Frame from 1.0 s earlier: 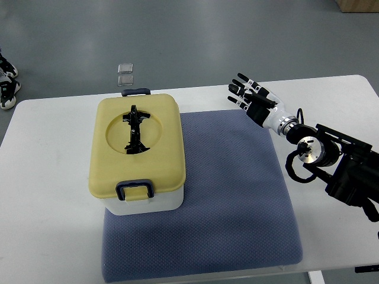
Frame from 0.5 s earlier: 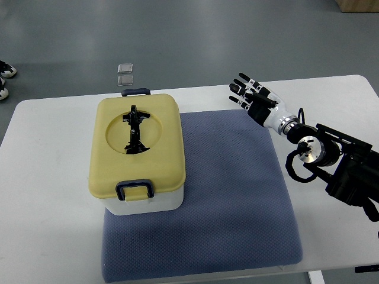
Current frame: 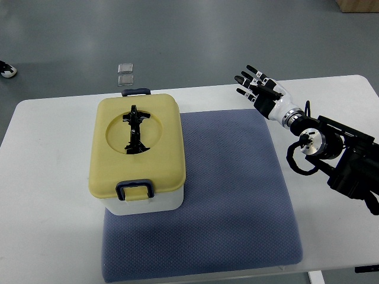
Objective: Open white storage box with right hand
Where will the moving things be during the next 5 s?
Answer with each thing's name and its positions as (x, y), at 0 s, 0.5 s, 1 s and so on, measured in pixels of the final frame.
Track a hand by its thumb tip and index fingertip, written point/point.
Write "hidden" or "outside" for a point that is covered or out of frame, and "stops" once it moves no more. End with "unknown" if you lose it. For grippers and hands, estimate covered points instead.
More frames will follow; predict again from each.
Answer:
right robot hand: (235, 78)/(247, 66) (230, 73)/(245, 52) (204, 70)/(193, 25) (190, 88)/(147, 57) (181, 107)/(123, 94) (169, 116)/(112, 107) (158, 125)/(100, 121) (147, 131)/(104, 131) (142, 130)/(117, 135) (139, 129)/(124, 135) (134, 124)/(120, 129)

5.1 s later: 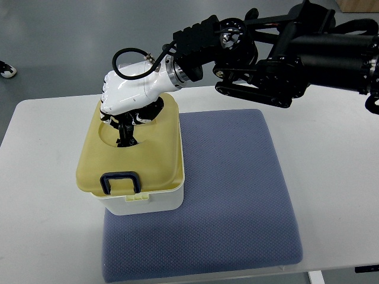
yellow box lid with black handle: (129, 143) (117, 110) (172, 52) (238, 66) (249, 106) (238, 137) (234, 156) (234, 159) stops
right robot hand: (133, 122)/(118, 127) (130, 76)/(109, 79) (189, 18)/(170, 16) (255, 36)/(237, 34) (265, 83)/(248, 82) (252, 116)/(237, 115) (248, 140)/(212, 130) (258, 135)/(216, 112) (242, 90)/(222, 46) (230, 56)/(236, 28) (234, 57)/(242, 45)

